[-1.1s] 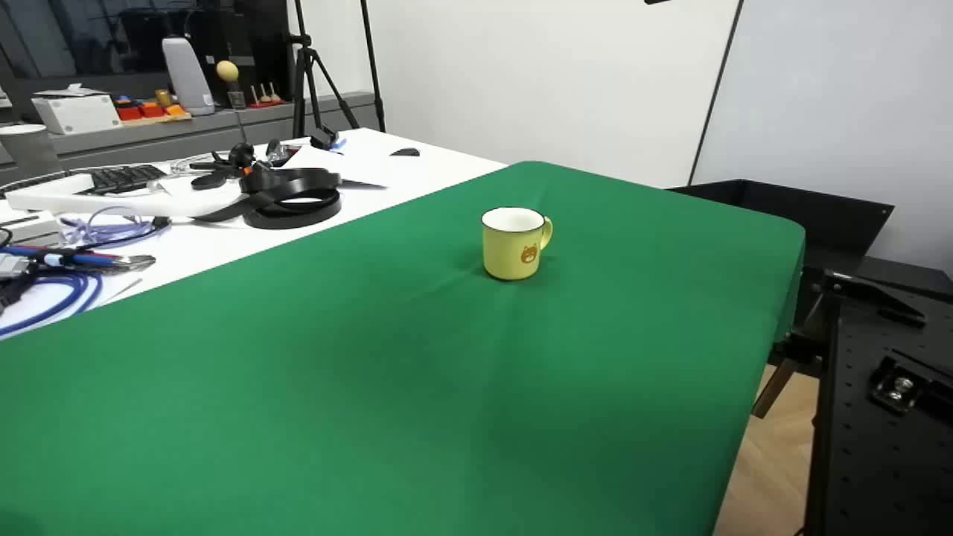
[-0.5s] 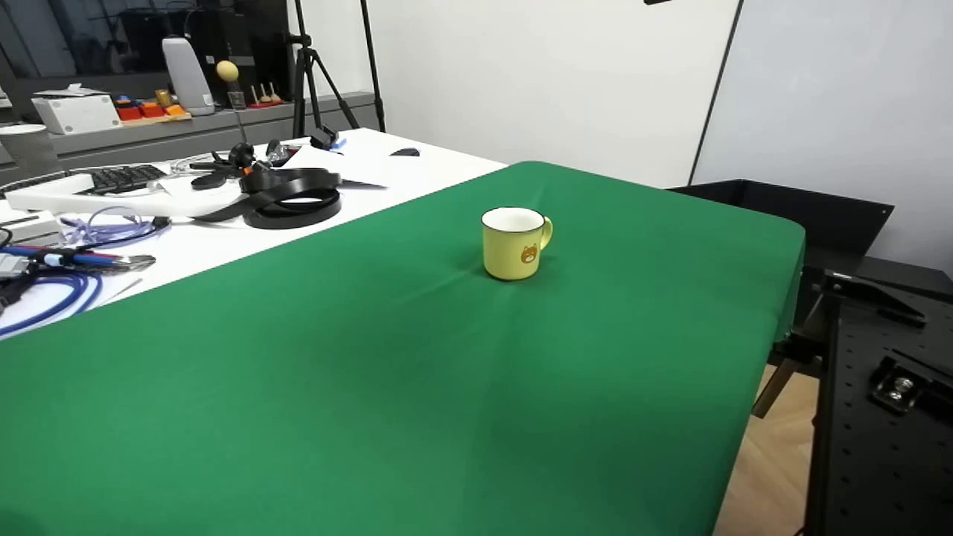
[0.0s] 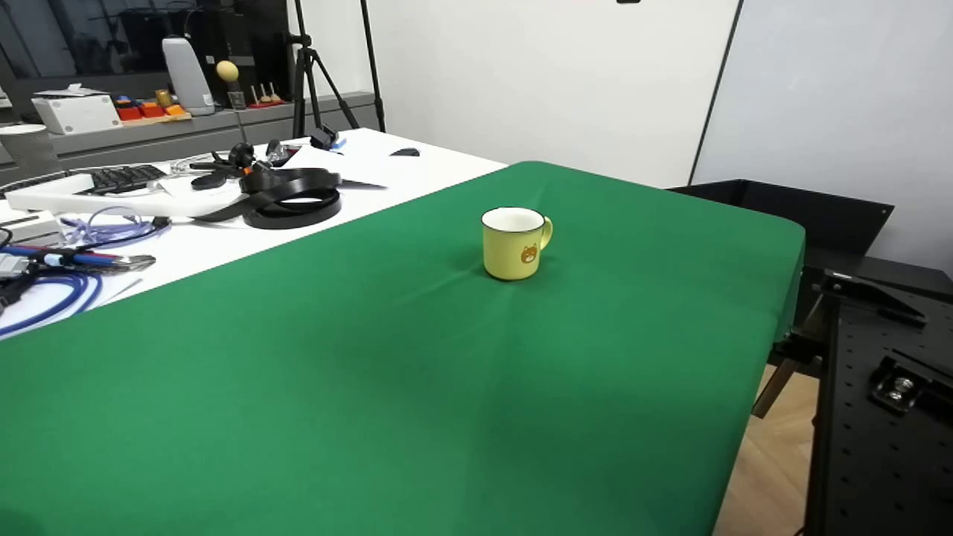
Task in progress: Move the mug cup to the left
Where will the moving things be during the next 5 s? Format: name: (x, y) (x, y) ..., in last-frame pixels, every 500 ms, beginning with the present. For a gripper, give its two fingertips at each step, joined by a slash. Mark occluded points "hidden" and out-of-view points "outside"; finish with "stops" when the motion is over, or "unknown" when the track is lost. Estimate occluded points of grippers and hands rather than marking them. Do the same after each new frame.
yellow mug: (515, 244) (515, 244) (515, 244) (515, 244) (515, 244) (515, 244) (515, 244) (513, 242) (502, 238) (484, 239) (469, 245)
gripper: outside (570, 3)/(525, 12) (565, 21)/(521, 33) (528, 92)/(499, 112) (524, 107)/(494, 128) (520, 176)/(496, 202) (520, 215)/(499, 242) (502, 228)/(492, 242) (494, 234)/(492, 237) (475, 225)/(473, 229) (461, 246)/(459, 250)

